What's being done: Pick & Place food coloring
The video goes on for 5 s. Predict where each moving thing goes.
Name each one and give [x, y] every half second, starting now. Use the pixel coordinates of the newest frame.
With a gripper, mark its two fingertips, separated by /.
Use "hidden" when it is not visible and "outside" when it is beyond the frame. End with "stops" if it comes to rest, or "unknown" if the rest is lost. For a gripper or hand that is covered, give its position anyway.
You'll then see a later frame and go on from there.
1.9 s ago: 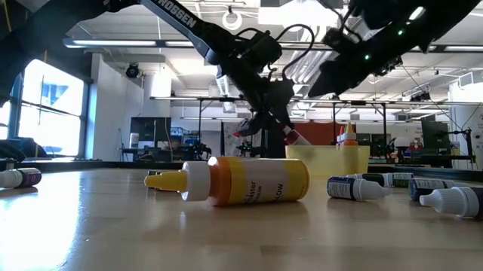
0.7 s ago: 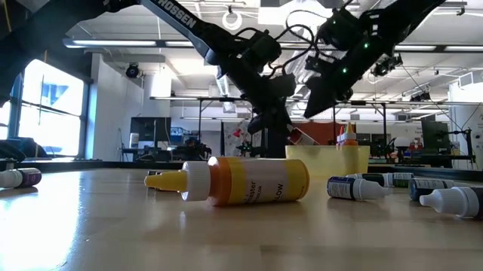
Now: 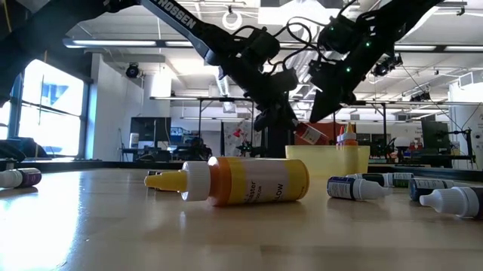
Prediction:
large red food coloring bottle: [307, 132] [311, 131] [312, 132] [309, 134] [299, 135] [307, 112] [300, 137] [294, 145] [291, 149] stops
robot's left gripper: [297, 122]/[295, 128] [302, 118]/[301, 125] [305, 117]/[303, 123] [306, 116]/[305, 122] [295, 123]/[294, 128] [299, 94]/[300, 96] [294, 130]/[294, 132] [288, 135]/[288, 138] [293, 126]/[294, 133] [284, 96]/[284, 101] [240, 59]/[245, 56]
robot's right gripper: [311, 122]/[311, 122] [313, 122]/[313, 122] [314, 123]/[314, 123] [313, 123]/[313, 123] [328, 66]/[328, 66] [337, 53]/[337, 53] [336, 60]/[336, 60] [340, 66]/[340, 66] [341, 66]/[341, 66] [340, 80]/[340, 80] [319, 69]/[319, 69]

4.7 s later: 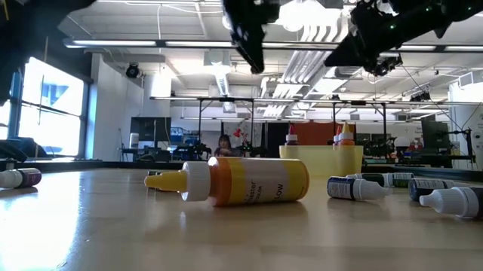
large yellow food coloring bottle: [235, 181] [235, 181] [235, 181] [235, 181] [235, 181] [243, 181] [251, 180] [260, 156] [271, 104] [292, 79] [306, 81]
robot's left gripper: [256, 71]/[260, 70] [240, 76]/[245, 75] [202, 56]/[209, 58] [193, 59]/[199, 57] [192, 52]/[195, 47] [191, 49]/[194, 43] [191, 49]/[194, 43] [191, 49]/[194, 43] [189, 48]/[192, 42] stops
robot's right gripper: [324, 64]/[324, 64] [316, 80]/[314, 83] [302, 58]/[292, 67] [260, 87]/[246, 97] [219, 106]/[208, 117] [222, 166]/[208, 171] [224, 172]/[215, 175] [229, 169]/[222, 172] [250, 74]/[244, 79] [287, 22]/[285, 23] [284, 71]/[288, 69]

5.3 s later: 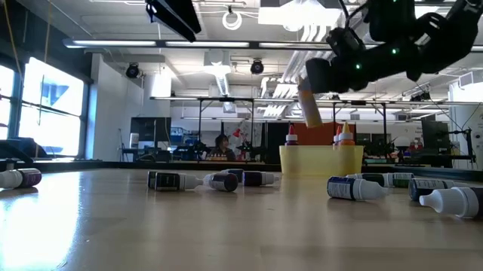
large yellow food coloring bottle: [309, 105] [308, 120] [307, 135] [304, 125] [301, 114] [297, 121] [293, 135] [290, 144] [290, 149] stops
robot's left gripper: [195, 41]/[200, 33] [201, 37]/[205, 29] [201, 37]/[205, 29] [206, 48]/[210, 44] [210, 72]/[212, 74] [210, 70]/[212, 72] [209, 70]/[211, 73] [210, 71]/[211, 73] [209, 71]/[211, 73] [218, 71]/[225, 72] [238, 106]/[248, 108]
robot's right gripper: [299, 87]/[305, 87] [296, 115]/[303, 112] [297, 120]/[304, 119] [289, 120]/[296, 120] [288, 84]/[294, 84] [284, 104]/[292, 104] [281, 117]/[290, 117] [279, 130]/[288, 130] [275, 131]/[288, 131] [270, 65]/[284, 64] [329, 8]/[338, 10]

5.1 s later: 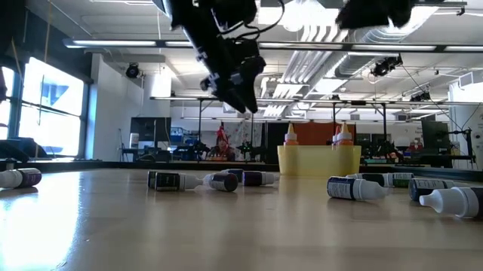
robot's left gripper: [244, 112]/[255, 112] [272, 122]/[282, 122] [281, 129]/[291, 129] [283, 127]/[293, 128] [288, 126]/[293, 127] [284, 124]/[289, 125] [302, 111]/[308, 116] [302, 127]/[306, 131] [281, 91]/[287, 96] [219, 52]/[222, 54] [201, 50]/[204, 51]
robot's right gripper: [334, 21]/[339, 27] [341, 77]/[346, 77] [333, 66]/[339, 68] [331, 63]/[337, 65] [331, 61]/[336, 64] [330, 61]/[335, 64] [330, 61]/[335, 64] [329, 59]/[334, 63] [361, 94]/[360, 102] [402, 153]/[398, 159] [399, 157]/[395, 158]

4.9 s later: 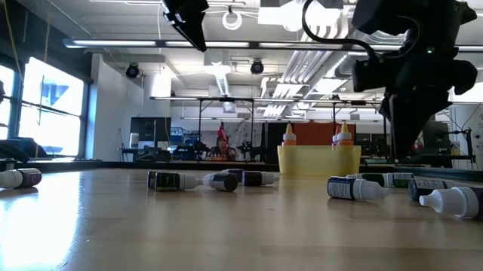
small green dropper bottle: [394, 180] [357, 149] [320, 118] hidden hidden hidden hidden hidden hidden hidden hidden
small blue dropper bottle: [229, 176] [229, 176] [229, 176] [229, 176] [229, 176] [229, 176] [229, 176] [229, 176] [229, 176] [229, 176] [217, 176]
robot's left gripper: [202, 49]/[205, 51] [199, 50]/[202, 52] [199, 50]/[202, 52] [201, 50]/[204, 52] [202, 50]/[205, 52] [202, 51]/[206, 53] [202, 52]/[206, 53] [202, 62]/[204, 61] [218, 89]/[216, 88] [234, 135]/[231, 135] [240, 158]/[229, 159]
robot's right gripper: [400, 156]/[395, 157] [397, 182]/[396, 180] [341, 151]/[341, 151] [304, 114]/[305, 113] [312, 152]/[314, 150] [306, 132]/[306, 131] [337, 139]/[331, 141] [376, 171]/[364, 175] [374, 187]/[357, 188] [364, 187]/[349, 185] [365, 186]/[349, 185]

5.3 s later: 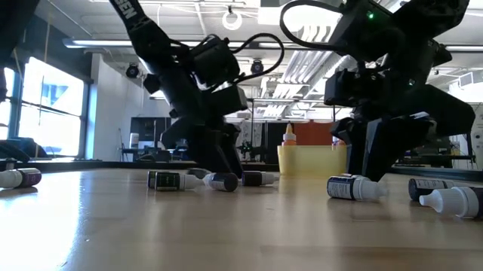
small blue dropper bottle: [199, 175] [205, 174] [216, 174] [215, 174] [214, 175] [224, 168] [275, 130] [304, 117] hidden hidden hidden
robot's left gripper: [239, 178]/[229, 183] [232, 156]/[226, 160] [214, 162]/[210, 165] [218, 165]/[218, 168] [218, 179]/[220, 182] [228, 174]/[230, 175] [303, 88]/[307, 88] [305, 118]/[310, 118] [307, 120]/[315, 118] [278, 49]/[281, 43] [243, 40]/[244, 33]
robot's right gripper: [364, 186]/[348, 184] [363, 185]/[348, 184] [365, 185]/[349, 184] [365, 184]/[349, 184] [364, 184]/[348, 183] [364, 168]/[352, 168] [363, 96]/[356, 102] [362, 90]/[359, 94] [358, 90]/[355, 92] [351, 78]/[334, 81] [355, 147]/[329, 150]

